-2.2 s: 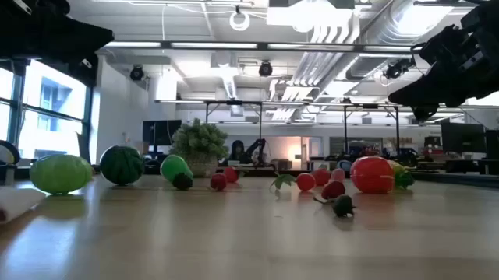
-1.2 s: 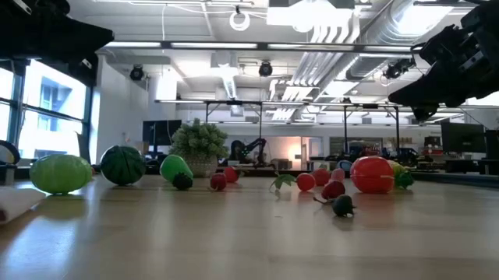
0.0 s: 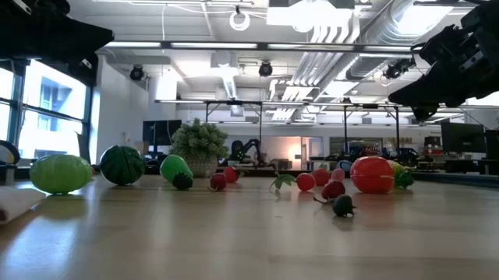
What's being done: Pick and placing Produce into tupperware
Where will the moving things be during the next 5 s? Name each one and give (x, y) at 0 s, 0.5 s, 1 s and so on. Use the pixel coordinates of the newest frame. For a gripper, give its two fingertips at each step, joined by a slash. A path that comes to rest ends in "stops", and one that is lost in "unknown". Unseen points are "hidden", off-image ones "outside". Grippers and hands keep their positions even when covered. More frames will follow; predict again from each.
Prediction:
robot's left gripper: (111, 22)/(111, 22) (111, 22)/(111, 22) (111, 21)/(111, 21) (112, 21)/(112, 21) (111, 11)/(111, 11) (117, 6)/(117, 6) (126, 28)/(126, 28) (127, 31)/(127, 31) (130, 33)/(130, 33) stops
robot's right gripper: (390, 100)/(390, 100) (390, 100)/(390, 100) (389, 100)/(389, 100) (382, 87)/(382, 87) (380, 34)/(380, 35) (380, 43)/(380, 43) (393, 60)/(393, 60) (465, 66)/(465, 66) outside outside outside

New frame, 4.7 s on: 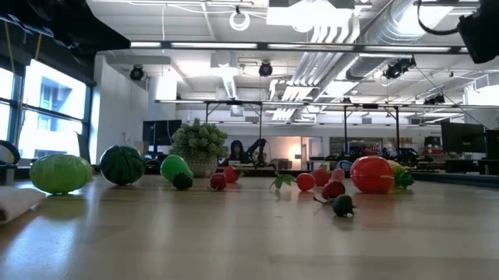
clear plastic tupperware: hidden hidden (468, 162) (429, 163) (396, 163) (384, 163) (324, 163) (288, 163) stops
large red toy tomato: (372, 174) (372, 174) (372, 174) (352, 174) (339, 173) stops
red cherry with leaf: (305, 182) (305, 182) (305, 182) (305, 182) (305, 182) (302, 181) (251, 181) (223, 181) stops
dark red berry: (218, 182) (218, 182) (218, 182) (218, 182) (218, 182) (218, 182) (218, 182) (205, 182) stops
robot's left gripper: (130, 34)/(130, 34) (128, 37)/(128, 37) (128, 39)/(128, 39) (128, 39)/(128, 39) (128, 39)/(128, 39) (127, 41)/(127, 41) stops
robot's right gripper: outside (486, 173)/(486, 173) (399, 169)/(399, 169) (349, 165)/(349, 165) (319, 158)/(319, 158) (320, 172)/(320, 172) (268, 171)/(268, 171) (237, 158)/(237, 158) (270, 161)/(270, 161) (288, 168)/(288, 168) (289, 164)/(289, 164)

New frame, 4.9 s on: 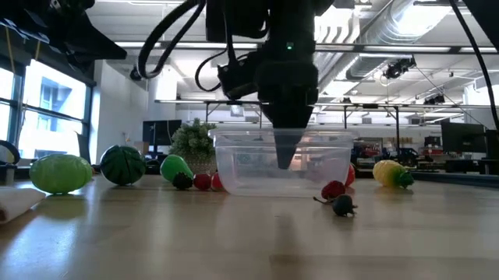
robot's right gripper: (283, 167)/(283, 167) (288, 85)/(288, 85) (335, 38)/(335, 38) (404, 87)/(404, 87) (374, 90)/(377, 92) (381, 116)/(398, 120) (381, 135)/(397, 139) (380, 135)/(397, 139) (377, 143)/(400, 146) (374, 170)/(401, 169) (372, 187)/(397, 184)

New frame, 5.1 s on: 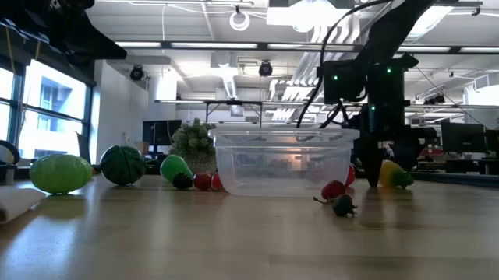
yellow toy pineapple: (392, 174) (392, 174) (392, 174) (384, 154) hidden hidden (289, 51) (277, 128) (282, 156) (282, 165) (281, 171)
robot's right gripper: (371, 187)/(397, 184) (372, 187)/(393, 185) (372, 187)/(391, 185) (368, 169)/(386, 171) (321, 63)/(330, 81) outside (270, 48)/(270, 65) (254, 136)/(259, 141) (267, 168)/(271, 168) (267, 168)/(272, 169) (260, 159)/(265, 160)

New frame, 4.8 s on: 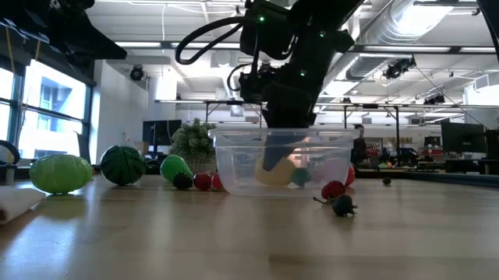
robot's right gripper: (266, 168)/(271, 168) (259, 132)/(265, 135) (324, 108)/(327, 101) (379, 111)/(386, 101) (374, 140)/(392, 142) (378, 159)/(401, 163) (375, 178)/(399, 180) (374, 182)/(393, 184) (376, 183)/(390, 184) (375, 183)/(388, 184) (377, 184)/(384, 184)

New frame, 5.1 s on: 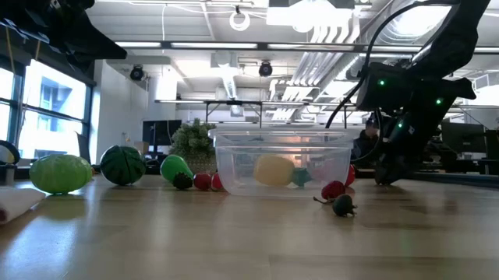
small dark berry: (384, 181) (384, 181) (369, 170) (339, 134) (303, 83) (284, 100) (282, 148) (291, 158) hidden hidden hidden
robot's right gripper: (377, 184)/(384, 184) (379, 183)/(383, 183) (369, 178)/(373, 178) (343, 136)/(347, 136) (291, 59)/(293, 61) (280, 120)/(281, 121) (280, 155)/(282, 155) (290, 161)/(291, 161) (293, 162)/(295, 162) stops

